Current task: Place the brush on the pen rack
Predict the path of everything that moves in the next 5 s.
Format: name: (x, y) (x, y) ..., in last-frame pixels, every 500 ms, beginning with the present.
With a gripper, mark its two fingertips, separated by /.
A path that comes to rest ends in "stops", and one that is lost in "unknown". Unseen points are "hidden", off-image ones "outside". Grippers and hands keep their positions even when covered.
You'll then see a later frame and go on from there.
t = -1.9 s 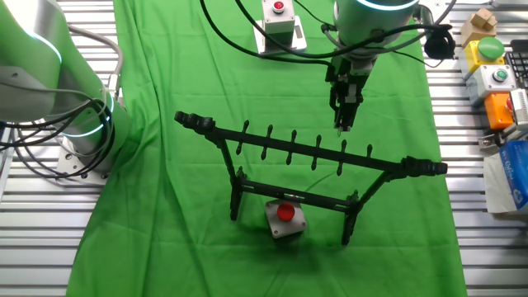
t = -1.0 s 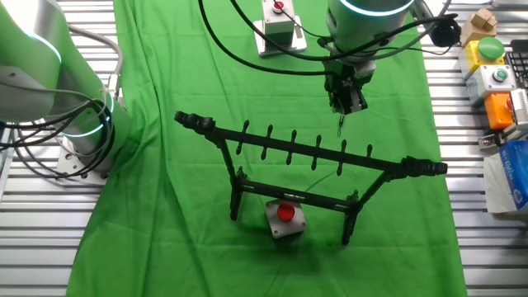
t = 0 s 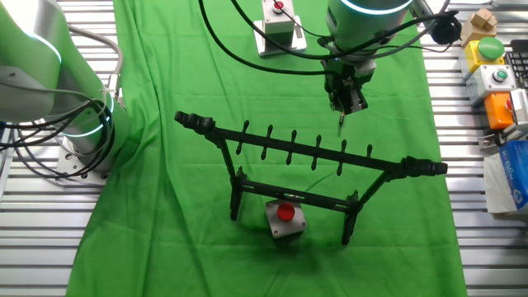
gripper: (336, 107)/(336, 107) (336, 107)/(336, 107) (337, 107)/(337, 107) (336, 107)/(336, 107) (338, 101)/(338, 101) (349, 79)/(349, 79) (350, 70)/(350, 70) (349, 70)/(349, 70) (350, 69)/(350, 69) (349, 70)/(349, 70) (348, 62)/(352, 64)

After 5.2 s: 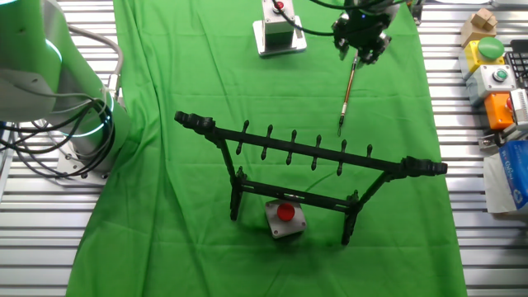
gripper: (347, 58)/(356, 62) (340, 57)/(363, 66) (343, 66)/(359, 71) (344, 68)/(359, 73) (353, 70)/(360, 73) (353, 70)/(360, 72) (351, 70)/(359, 73) (351, 70)/(358, 73) (351, 71)/(358, 73) (348, 72)/(355, 75) (350, 75)/(350, 75)

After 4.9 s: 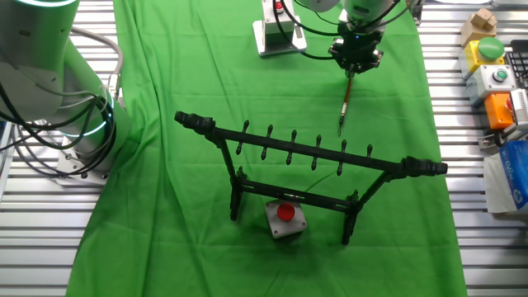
brown-handled calligraphy brush: (348, 92) (350, 92) (349, 92) (347, 92) (346, 91) (345, 91) (343, 92) (342, 95) (337, 97) (333, 99) (333, 99)
gripper: (349, 74)/(352, 75) (351, 75)/(351, 75) (345, 73)/(357, 77) (348, 76)/(355, 78) (350, 76)/(354, 78) (350, 75)/(352, 76) (350, 79)/(352, 80) (345, 88)/(348, 89) (341, 89)/(343, 90) (337, 90)/(339, 91) (336, 90)/(339, 91)

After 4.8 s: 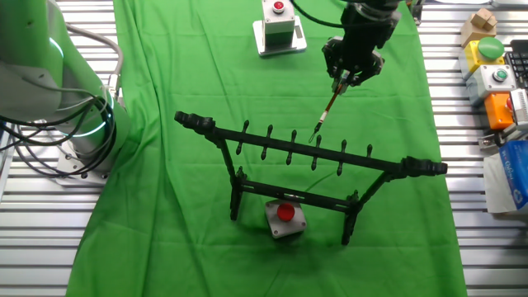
brown-handled calligraphy brush: (333, 98) (332, 100) (333, 98) (326, 99) (319, 104) (313, 111) (323, 104) (333, 97) (337, 92) (336, 94) (333, 98)
gripper: (337, 90)/(339, 91) (337, 90)/(339, 91) (337, 90)/(340, 91) (328, 93)/(331, 94) (319, 104)/(322, 105) (313, 106)/(316, 107) (323, 98)/(326, 99) (336, 90)/(338, 91) (336, 85)/(339, 86) (336, 89)/(339, 89) (330, 95)/(333, 95)

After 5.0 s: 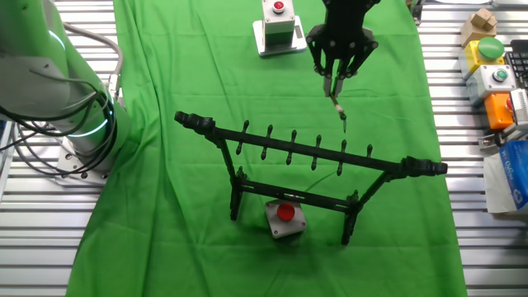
brown-handled calligraphy brush: (333, 98) (329, 100) (327, 101) (326, 100) (325, 99) (323, 99) (318, 100) (316, 102) (317, 105) stops
gripper: (330, 95)/(333, 95) (327, 95)/(330, 95) (325, 96)/(328, 96) (325, 96)/(328, 96) (325, 96)/(329, 96) (325, 96)/(328, 96) (319, 97)/(322, 97) (315, 103)/(318, 103) (317, 103)/(320, 103) (320, 106)/(323, 106) (322, 103)/(325, 103)

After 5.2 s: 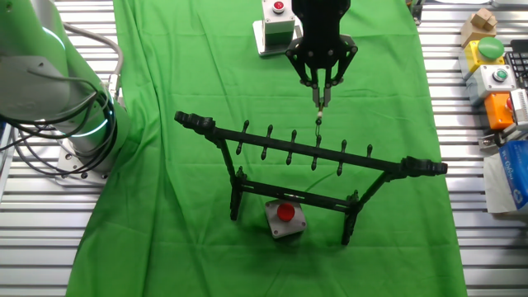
brown-handled calligraphy brush: (321, 106) (326, 104) (327, 107) (325, 108) (322, 110) (320, 113) (318, 115) (317, 119) (318, 120) (318, 127) (311, 166)
gripper: (322, 104)/(325, 104) (327, 102)/(331, 102) (328, 106)/(331, 106) (327, 106)/(330, 106) (323, 109)/(326, 108) (319, 110)/(322, 110) (318, 112)/(321, 112) (317, 115)/(320, 115) (318, 116)/(321, 116) (318, 116)/(323, 116) (305, 112)/(336, 112)

